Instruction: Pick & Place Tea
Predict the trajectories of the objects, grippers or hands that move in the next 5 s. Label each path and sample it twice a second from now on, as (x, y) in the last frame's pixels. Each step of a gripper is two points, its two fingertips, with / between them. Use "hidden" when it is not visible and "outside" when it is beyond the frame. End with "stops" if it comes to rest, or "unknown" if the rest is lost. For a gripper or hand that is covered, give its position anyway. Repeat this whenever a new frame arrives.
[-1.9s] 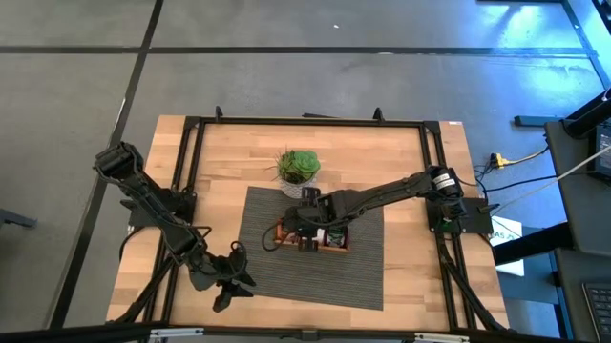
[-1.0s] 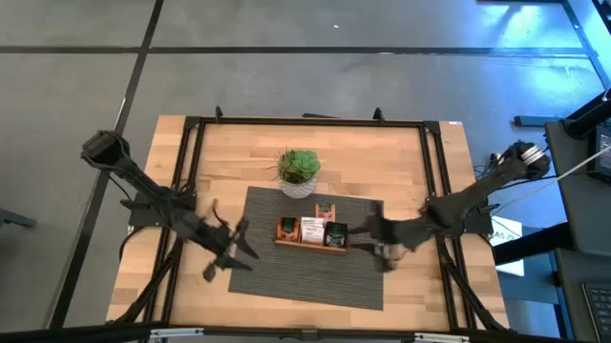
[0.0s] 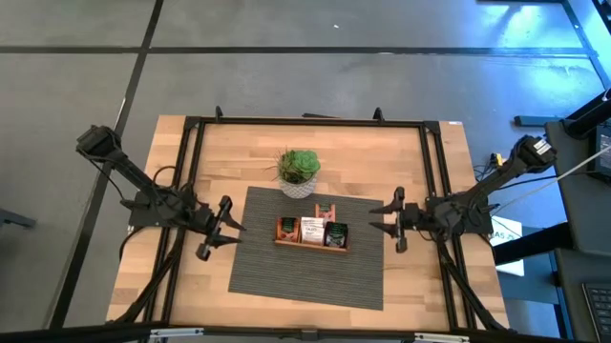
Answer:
orange tea packet: (326, 212) (326, 212) (326, 212) (326, 212) (326, 212) (326, 213) (326, 213) (326, 213) (326, 214) (324, 207) (328, 195)
robot's left gripper: (246, 231)/(242, 241) (250, 221)/(248, 231) (250, 203)/(251, 212) (272, 189)/(273, 199) (283, 195)/(282, 205) stops
robot's right gripper: (369, 224)/(369, 213) (370, 213)/(370, 203) (371, 203)/(371, 194) (357, 196)/(358, 188) (347, 194)/(348, 186) (331, 203)/(332, 195) (326, 217)/(325, 208) (330, 214)/(330, 208) (330, 210)/(330, 209) (330, 199)/(331, 199) (335, 179)/(335, 179)

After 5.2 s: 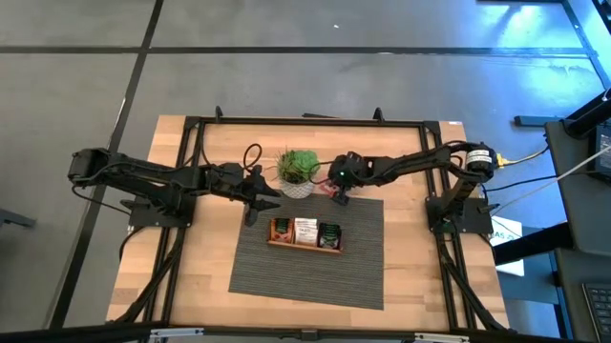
orange tea packet: (329, 190) (331, 185) (331, 185) (332, 185) (332, 184) (332, 184) (331, 183) (330, 183) (335, 183) (351, 184) (355, 186)
robot's left gripper: (281, 197)/(281, 205) (280, 198)/(280, 206) (280, 197)/(280, 205) (280, 197)/(280, 205) (280, 197)/(280, 205) (280, 197)/(280, 205) (283, 198)/(282, 206) (293, 207)/(292, 216) (312, 204)/(311, 213) (333, 184)/(333, 193) (344, 177)/(343, 187)
robot's right gripper: (335, 180)/(335, 179) (337, 170)/(337, 170) (340, 179)/(342, 176) (339, 180)/(345, 173) (336, 183)/(342, 176) (341, 182)/(344, 180) (341, 183)/(341, 183) (340, 183)/(340, 183) (343, 182)/(343, 182) (362, 177)/(362, 177) (362, 178)/(362, 178)

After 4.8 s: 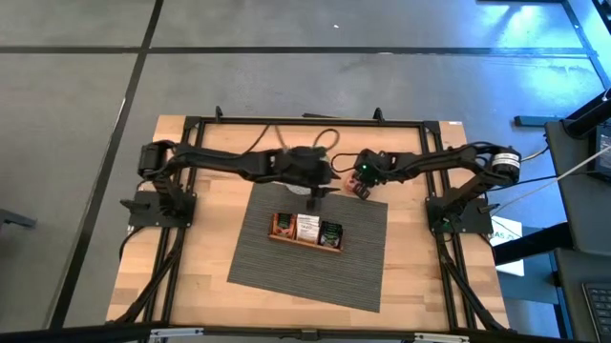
orange tea packet: (355, 186) (354, 187) (353, 188) (351, 190) (350, 191) (350, 191) (350, 191) (350, 185) (350, 175) (347, 168) (324, 187)
robot's left gripper: (340, 178)/(340, 188) (349, 179)/(349, 188) (345, 182)/(346, 191) (341, 187)/(341, 195) (341, 188)/(342, 196) (341, 188)/(342, 197) (341, 188)/(342, 196) (341, 186)/(342, 194) (347, 164)/(349, 173) (311, 142)/(314, 151) (271, 164)/(273, 172)
robot's right gripper: (362, 177)/(363, 177) (362, 178)/(362, 178) (357, 181)/(358, 181) (356, 181)/(357, 181) (355, 184)/(358, 182) (355, 186)/(359, 184) (356, 187)/(357, 185) (358, 184)/(358, 184) (361, 177)/(361, 177) (356, 163)/(356, 163) (301, 204)/(301, 204)

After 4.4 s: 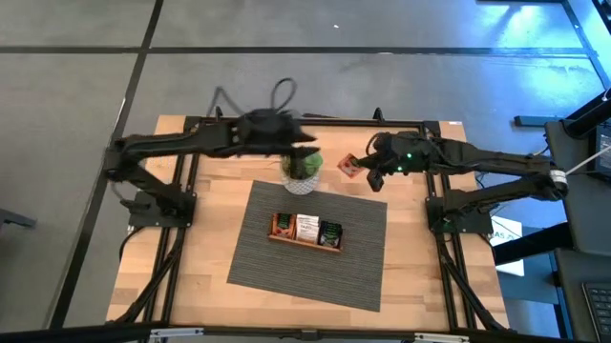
orange tea packet: (350, 166) (327, 185) (304, 203) (281, 222) (281, 222) (280, 224) (280, 226) (280, 227) (283, 222) stops
robot's left gripper: (319, 138)/(323, 147) (273, 162)/(275, 171) (266, 170)/(268, 178) (264, 171)/(267, 180) (264, 171)/(267, 179) (264, 171)/(267, 179) (264, 171)/(267, 179) (264, 171)/(267, 179) (263, 171)/(266, 179) (260, 193)/(261, 200) (261, 209)/(264, 216)
robot's right gripper: (360, 162)/(360, 162) (308, 199)/(308, 199) (288, 219)/(288, 219) (288, 226)/(288, 226) (287, 223)/(287, 223) (286, 221)/(286, 221) (284, 226)/(284, 225) (284, 231)/(284, 229) (290, 230)/(292, 224) (330, 235)/(331, 228) (366, 235)/(368, 229)

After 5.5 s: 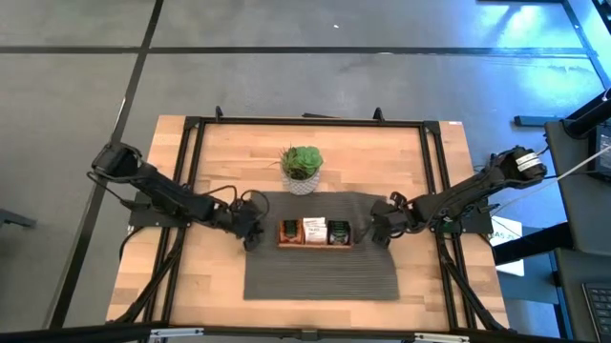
robot's left gripper: (259, 224)/(262, 230) (251, 228)/(255, 234) (250, 224)/(254, 230) (260, 224)/(262, 231) (264, 214)/(264, 224) (247, 193)/(246, 201) (236, 187)/(236, 195) stops
robot's right gripper: (376, 222)/(379, 217) (375, 222)/(377, 216) (374, 224)/(377, 218) (363, 229)/(363, 222) (392, 246)/(388, 239) (405, 229)/(401, 222) (403, 226)/(399, 218) (396, 230)/(392, 223) stops

